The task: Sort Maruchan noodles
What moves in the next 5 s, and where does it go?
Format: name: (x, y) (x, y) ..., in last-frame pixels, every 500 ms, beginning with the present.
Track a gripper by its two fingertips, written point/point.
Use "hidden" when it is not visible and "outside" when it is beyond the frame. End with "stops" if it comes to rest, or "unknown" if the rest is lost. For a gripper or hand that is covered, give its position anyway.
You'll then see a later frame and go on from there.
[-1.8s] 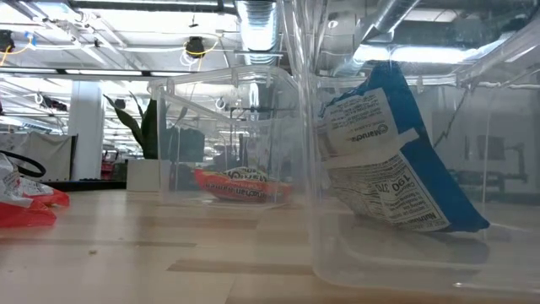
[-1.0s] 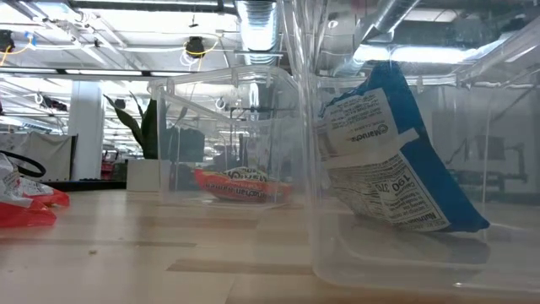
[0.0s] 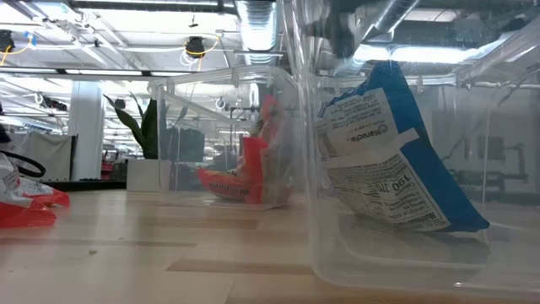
red ramen packet: (27, 193) (27, 193) (27, 193) (30, 195) (27, 161) (86, 102) (211, 65) (254, 119) (255, 139) stops
red ramen packet: (7, 196) (7, 196) (7, 196) (9, 197) (15, 194) (25, 191) (28, 193) stops
robot's left gripper: outside (91, 20)/outside outside outside outside (75, 46)/(75, 46) (231, 20)/(231, 20) (254, 64)/(262, 55) outside outside outside
robot's right gripper: (271, 9)/(281, 45) outside/(363, 34) (356, 11)/(365, 43) (353, 25)/(364, 54) (353, 24)/(364, 54) (354, 24)/(364, 53) (351, 19)/(361, 50) (348, 15)/(359, 46) (352, 16)/(361, 48) stops

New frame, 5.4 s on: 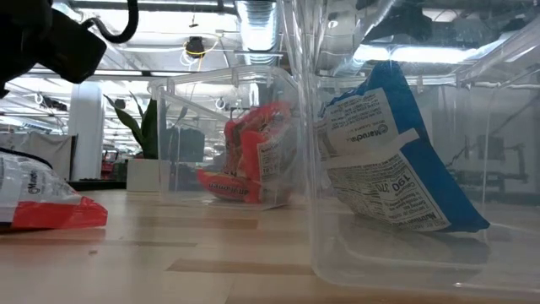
red ramen packet: (34, 194) (28, 170) (52, 188) (52, 189) (52, 189) (52, 189) (59, 191) (50, 156) (115, 53) (195, 32) (243, 81)
robot's left gripper: outside outside (76, 17)/(76, 17) outside (42, 78)/(42, 59) (52, 142)/(66, 120) (46, 205)/(69, 208) (56, 183)/(59, 184) (76, 12)/(76, 9) outside (244, 22)/outside
robot's right gripper: (354, 21)/(364, 52) (355, 21)/(365, 52) (354, 21)/(365, 52) (361, 9)/(370, 43) (364, 17)/(374, 49) (364, 18)/(375, 50) (365, 19)/(375, 51) (368, 24)/(378, 54) (369, 25)/(379, 55) (371, 12)/(381, 45) (372, 9)/(381, 42)

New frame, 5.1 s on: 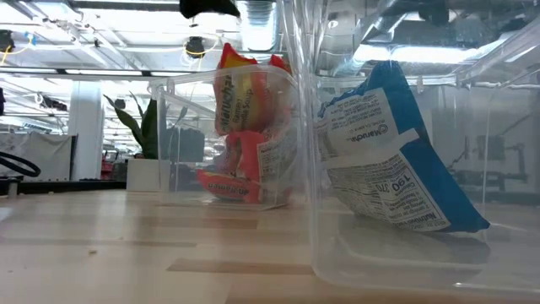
robot's left gripper: (240, 15)/outside outside outside outside outside outside outside outside outside outside outside
robot's right gripper: outside/(381, 30) outside/(385, 5) outside outside outside outside outside (389, 20)/(389, 20) (359, 72)/(363, 75) (358, 39)/(374, 57) (388, 30)/(401, 54)

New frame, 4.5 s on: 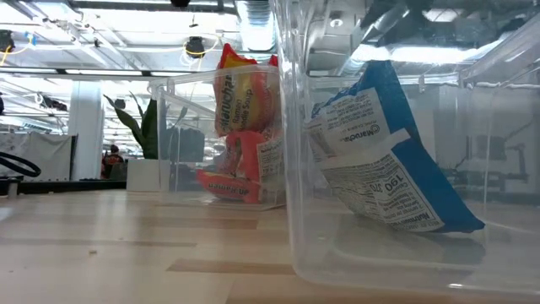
pink ramen packet: hidden hidden hidden hidden hidden hidden (5, 17) hidden (329, 19) (329, 49) (329, 99)
robot's left gripper: outside outside outside outside outside outside outside outside outside (349, 65)/(350, 65) (346, 88)/(357, 82)
robot's right gripper: (358, 39)/(374, 57) (388, 30)/(401, 54) (385, 37)/(398, 59) (380, 45)/(394, 65) (380, 45)/(395, 65) (381, 45)/(395, 66) (381, 45)/(395, 66) (378, 40)/(393, 62) outside/(369, 7) outside outside

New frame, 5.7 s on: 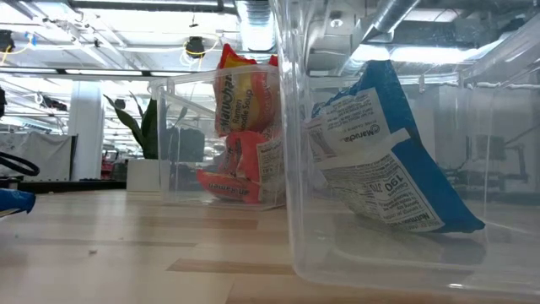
robot's right gripper: outside outside/(378, 2) (355, 25)/(374, 47) (394, 129)/(421, 132) (415, 170)/(444, 175) (411, 189)/(434, 201) (411, 202)/(429, 211) (430, 180)/(431, 180) (387, 68)/(387, 68) outside outside

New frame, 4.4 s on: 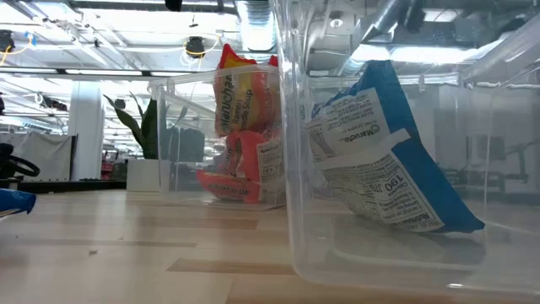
blue ramen packet: (385, 157) (385, 157) (387, 165) (390, 172) (391, 172) (391, 172) (391, 172) (391, 172) (391, 172) (390, 174) (389, 182)
blue ramen packet: hidden (418, 12) (428, 91) (445, 152) (451, 157) (451, 157) (451, 157) (451, 157) (451, 157) (450, 159) (441, 166)
robot's right gripper: outside outside (438, 6)/(437, 24) outside outside outside outside outside outside outside outside

